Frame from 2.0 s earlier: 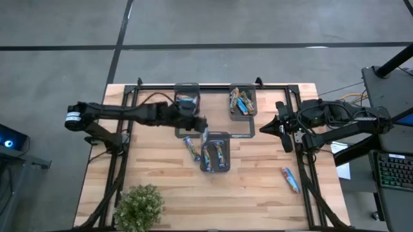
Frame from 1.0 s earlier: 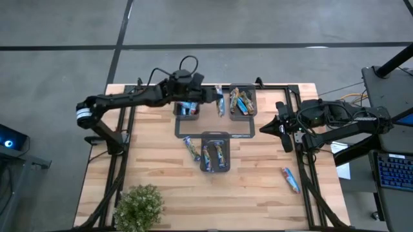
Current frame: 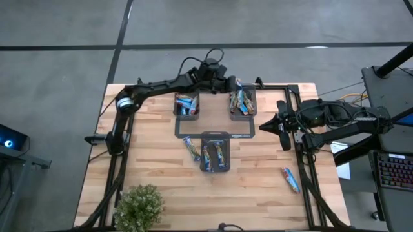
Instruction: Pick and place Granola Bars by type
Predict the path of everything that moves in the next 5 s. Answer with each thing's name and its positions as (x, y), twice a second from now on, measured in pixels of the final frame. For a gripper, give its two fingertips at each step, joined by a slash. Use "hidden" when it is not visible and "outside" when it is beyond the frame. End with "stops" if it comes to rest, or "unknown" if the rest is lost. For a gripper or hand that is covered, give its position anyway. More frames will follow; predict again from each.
blue and tan granola bar: (239, 93) (238, 94) (237, 95) (238, 95) (240, 97) (241, 99) (238, 100) (239, 102) stops
robot's left gripper: (239, 88)/(240, 88) (236, 87)/(237, 87) (236, 90)/(237, 90) (239, 92)/(241, 91) (240, 92)/(242, 91) (240, 95)/(242, 94) (238, 95)/(242, 94) (237, 95)/(241, 93) (236, 93)/(240, 91) (245, 96)/(246, 96) (233, 122)/(233, 122)

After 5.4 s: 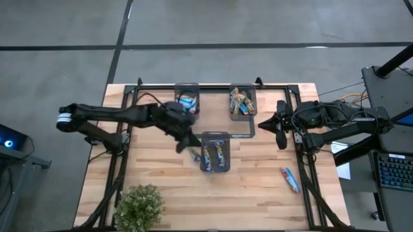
robot's left gripper: (202, 143)/(202, 144) (198, 143)/(198, 144) (202, 144)/(202, 144) (199, 149)/(198, 150) (200, 146)/(196, 154) (192, 144)/(189, 153) (189, 139)/(185, 149) (188, 141)/(183, 149) (190, 140)/(184, 147) (190, 138)/(185, 144) (187, 142)/(187, 142)
robot's right gripper: (258, 126)/(258, 126) (258, 126)/(258, 126) (258, 126)/(258, 126) (257, 127)/(257, 127) (252, 130)/(252, 130) (252, 130)/(252, 130) (251, 130)/(251, 130) (250, 131)/(250, 131) (250, 131)/(250, 131) (253, 134)/(253, 134) (264, 138)/(264, 138)

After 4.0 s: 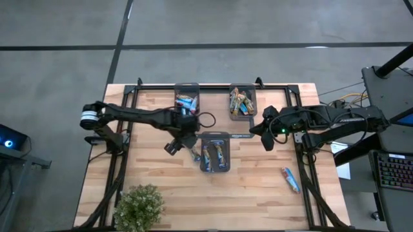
robot's left gripper: (190, 140)/(184, 147) (190, 138)/(185, 144) (187, 142)/(187, 142) (182, 135)/(182, 135) (182, 133)/(182, 133) stops
robot's right gripper: (250, 131)/(250, 131) (253, 134)/(253, 134) (264, 138)/(264, 138) (272, 148)/(272, 148) (284, 172)/(284, 172) (297, 171)/(297, 171) (297, 170)/(297, 170) (294, 173)/(299, 170) (290, 176)/(299, 168) (288, 178)/(296, 172) (286, 179)/(295, 173)

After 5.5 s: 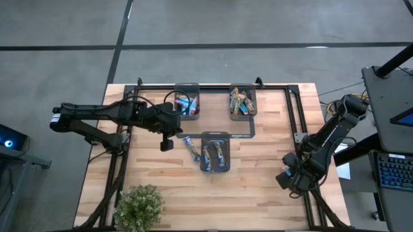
light blue granola bar: (290, 180) (290, 180) (290, 180) (290, 180) hidden hidden hidden (269, 165) (259, 147) (246, 125) (232, 104)
robot's right gripper: (285, 179)/(294, 173) (284, 178)/(293, 173) (282, 180)/(292, 175) (284, 181)/(292, 176) (287, 180)/(290, 178) (289, 180)/(290, 179) (283, 178)/(284, 177) (266, 167)/(268, 167) (254, 148)/(255, 147) (247, 126)/(248, 125) (231, 109)/(232, 108)

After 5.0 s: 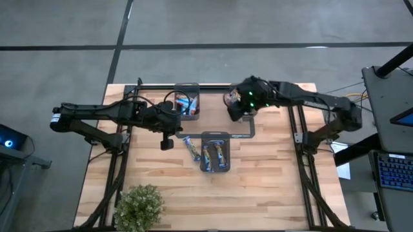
light blue granola bar: (232, 104) (221, 97) (210, 91) (199, 86) (193, 90) (192, 94) (191, 97) (191, 97) (191, 99) stops
robot's left gripper: (182, 129)/(182, 129) (180, 126)/(180, 126) (170, 114)/(170, 114) (163, 114)/(163, 114) stops
robot's right gripper: (231, 109)/(232, 108) (219, 98)/(220, 97) (205, 87)/(207, 86) (196, 84)/(197, 83) (189, 84)/(190, 84) (188, 91)/(189, 91) (188, 92)/(189, 92) (188, 92)/(189, 92) (188, 94)/(190, 95) (185, 95)/(192, 97) (185, 95)/(193, 97)

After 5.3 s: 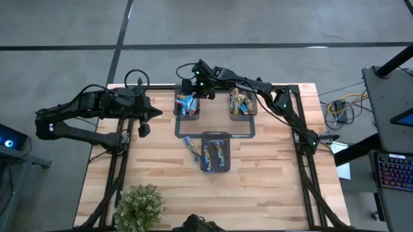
robot's left gripper: (161, 112)/(161, 112) (161, 112)/(161, 112) (161, 112)/(161, 112) (161, 112)/(161, 112) (161, 112)/(161, 112) (161, 112)/(161, 112) (160, 111)/(160, 111) (165, 108)/(165, 108) (170, 102)/(171, 107) (181, 106)/(181, 119) (187, 118)/(183, 131)
robot's right gripper: (185, 95)/(192, 97) (187, 96)/(190, 97) (188, 96)/(188, 96) (187, 87)/(187, 87) (193, 79)/(193, 79) (211, 82)/(211, 82) (232, 91)/(232, 91) (245, 112)/(245, 112) (255, 116)/(255, 116) stops

